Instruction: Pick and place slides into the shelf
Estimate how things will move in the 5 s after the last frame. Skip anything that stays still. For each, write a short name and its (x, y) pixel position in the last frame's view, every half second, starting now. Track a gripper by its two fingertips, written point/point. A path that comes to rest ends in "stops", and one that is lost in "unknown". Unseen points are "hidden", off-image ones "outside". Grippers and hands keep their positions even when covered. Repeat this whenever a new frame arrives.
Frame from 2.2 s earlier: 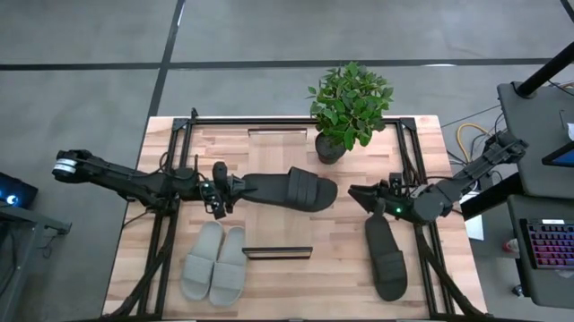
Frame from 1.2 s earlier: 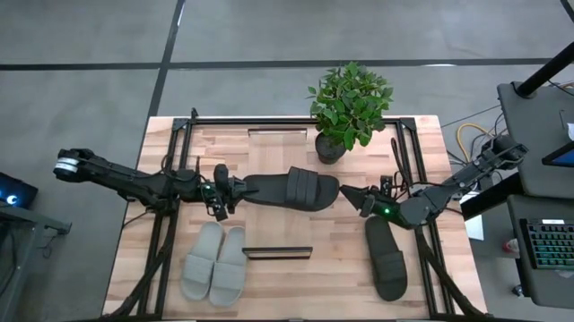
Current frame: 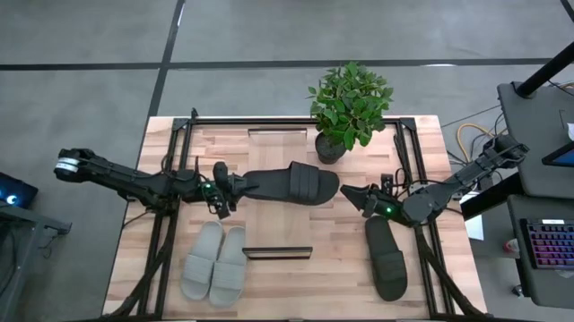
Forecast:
robot's left gripper: (258, 184)/(258, 186) (262, 188)/(262, 189) (267, 189)/(268, 190) (269, 188)/(270, 189) (268, 188)/(269, 190) (268, 187)/(269, 192) (266, 176)/(267, 182) (265, 174)/(266, 180) (264, 171)/(267, 181) (259, 163)/(263, 172) (245, 149)/(249, 157)

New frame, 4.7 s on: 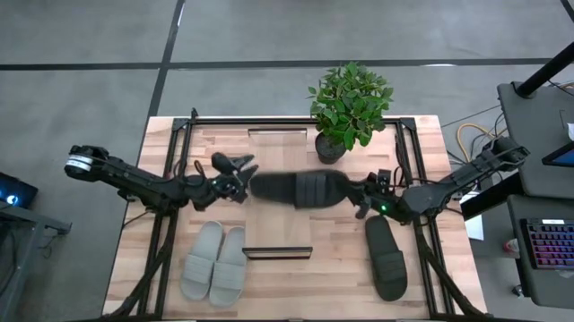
black slide sandal: (300, 189) (299, 192) (296, 197) (289, 209) (286, 218) (287, 223) (288, 227) stops
robot's left gripper: (254, 156)/(258, 165) (240, 145)/(245, 153) (220, 129)/(231, 137) stops
robot's right gripper: (337, 182)/(337, 181) (337, 182)/(338, 181) (335, 186)/(335, 185) (324, 200)/(324, 199) (322, 210)/(322, 210) (322, 216)/(322, 216) (323, 219)/(323, 219) (324, 221)/(324, 221) stops

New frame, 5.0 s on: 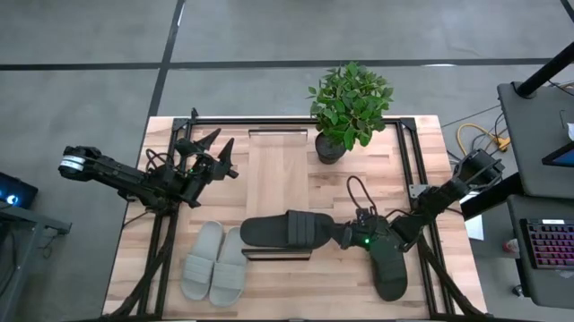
robot's right gripper: (322, 225)/(325, 224) (323, 223)/(326, 220) (325, 221)/(329, 216) (328, 219)/(332, 215) (331, 215)/(336, 210) (333, 214)/(337, 208) (336, 222)/(340, 213) (343, 260)/(347, 244) outside (364, 314)/(365, 299) (371, 300)/(371, 289)

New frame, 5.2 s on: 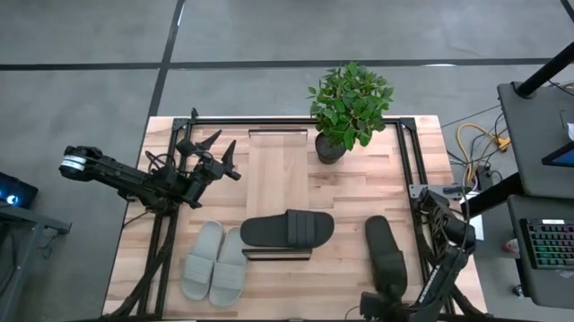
robot's right gripper: (376, 295)/(377, 285) (394, 293)/(395, 288) (373, 287)/(373, 286) (373, 285)/(373, 284) (377, 272)/(377, 272) (384, 250)/(384, 247) (386, 257)/(387, 247) (384, 259)/(384, 248) (385, 262)/(385, 251) (388, 270)/(388, 262) (388, 267)/(388, 266)

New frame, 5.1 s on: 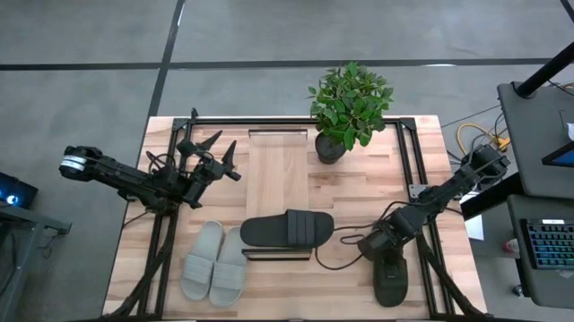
black slide sandal: (389, 264) (390, 251) (379, 229) (376, 209) (361, 200) (348, 192) (339, 189) (329, 190) (319, 191) (312, 193) (312, 195)
robot's left gripper: (222, 132)/(235, 140) (222, 132)/(235, 140) (222, 132)/(235, 140) (222, 132)/(235, 140) (224, 133)/(236, 142) (239, 153)/(249, 166) (242, 176)/(247, 194) (246, 185)/(248, 203) (246, 189)/(247, 207) (254, 193)/(254, 212) (269, 195)/(269, 215)
robot's right gripper: (388, 267)/(388, 266) (388, 263)/(388, 263) (378, 243)/(378, 243) (375, 225)/(375, 225) (360, 215)/(360, 215) (342, 208)/(342, 208) (333, 204)/(333, 204) (329, 193)/(329, 193) (316, 204)/(316, 204) (308, 211)/(308, 211) (308, 211)/(308, 211)

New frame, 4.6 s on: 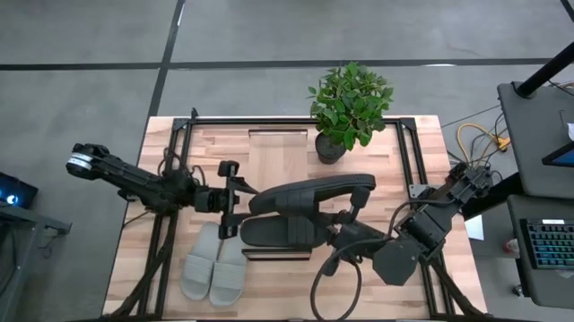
black slide sandal: (311, 194) (312, 195) (310, 194) (302, 192) (294, 190) (286, 185) (279, 179) (281, 178) (283, 181) (286, 185) (290, 191)
robot's left gripper: (258, 195)/(257, 214) (271, 195)/(271, 214) (272, 197)/(272, 199) (270, 191)/(270, 193) (259, 184)/(260, 186) (244, 171)/(244, 173) (246, 163)/(246, 165) (257, 165)/(257, 168) (262, 168)/(261, 170) (266, 173)/(265, 175) (269, 178)/(269, 180)
robot's right gripper: (308, 211)/(308, 211) (308, 210)/(308, 210) (306, 215)/(306, 215) (305, 217)/(306, 215) (310, 216)/(313, 209) (326, 224)/(329, 216) (352, 220)/(357, 212) (336, 220)/(346, 199) (330, 213)/(340, 191) (321, 208)/(332, 188) (312, 211)/(320, 189)

